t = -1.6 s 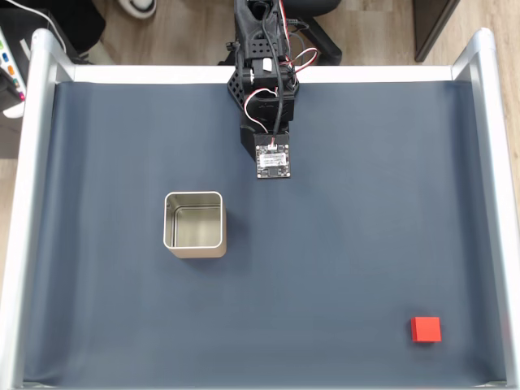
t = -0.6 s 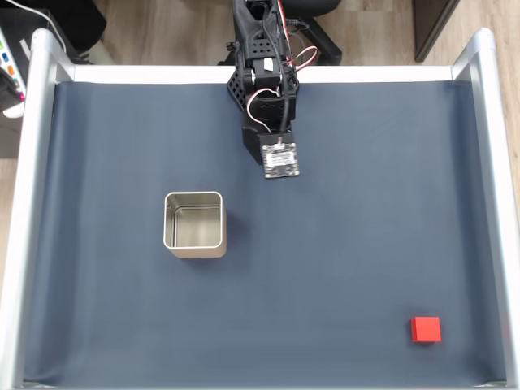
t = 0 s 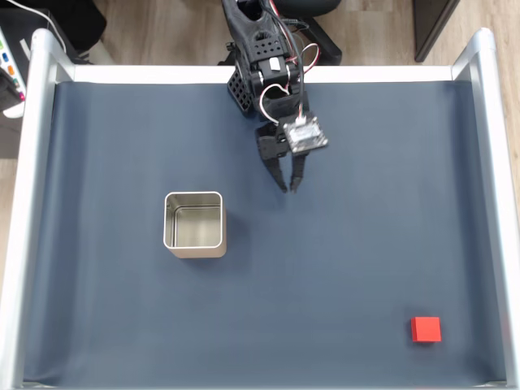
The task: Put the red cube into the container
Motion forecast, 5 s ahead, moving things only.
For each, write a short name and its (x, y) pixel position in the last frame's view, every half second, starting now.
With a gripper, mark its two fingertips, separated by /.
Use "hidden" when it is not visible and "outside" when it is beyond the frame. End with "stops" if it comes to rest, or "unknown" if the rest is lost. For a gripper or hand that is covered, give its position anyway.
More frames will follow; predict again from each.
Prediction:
gripper: (289, 194)/(289, 194) (336, 187)/(336, 187) (368, 212)/(368, 212) (412, 258)/(414, 257) (409, 295)/(433, 283) (397, 310)/(435, 288) (396, 319)/(437, 296) (403, 330)/(447, 308) (419, 332)/(463, 308) (425, 339)/(462, 318) (423, 341)/(447, 328)

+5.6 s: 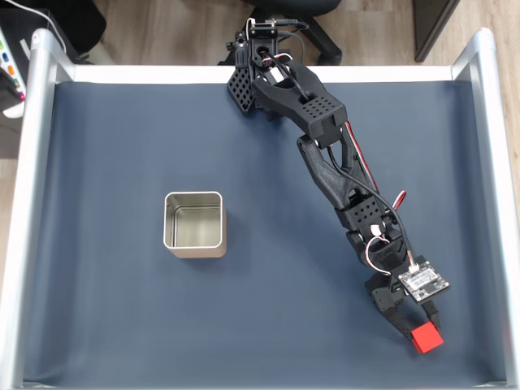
red cube: (426, 338) (421, 327) (392, 309) (316, 278) (257, 252) (224, 231) (195, 214) (192, 214) (193, 214) (197, 221) (196, 221)
gripper: (420, 343)/(436, 334) (415, 335)/(429, 327) (392, 313)/(407, 305) (307, 277)/(325, 273) (216, 249)/(234, 252) (191, 223)/(207, 228) (186, 211)/(201, 217) (183, 212)/(198, 218) (183, 211)/(201, 219) (183, 214)/(207, 224) (196, 220)/(198, 220)

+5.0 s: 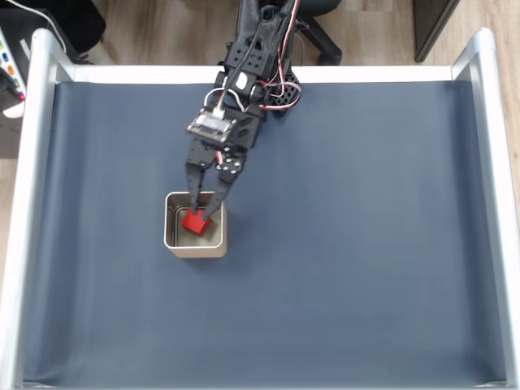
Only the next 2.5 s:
gripper: (196, 220)/(198, 220) (261, 219)/(261, 219) (269, 211)/(269, 211) (266, 185)/(266, 185) (263, 165)/(263, 165) (263, 164)/(263, 164)

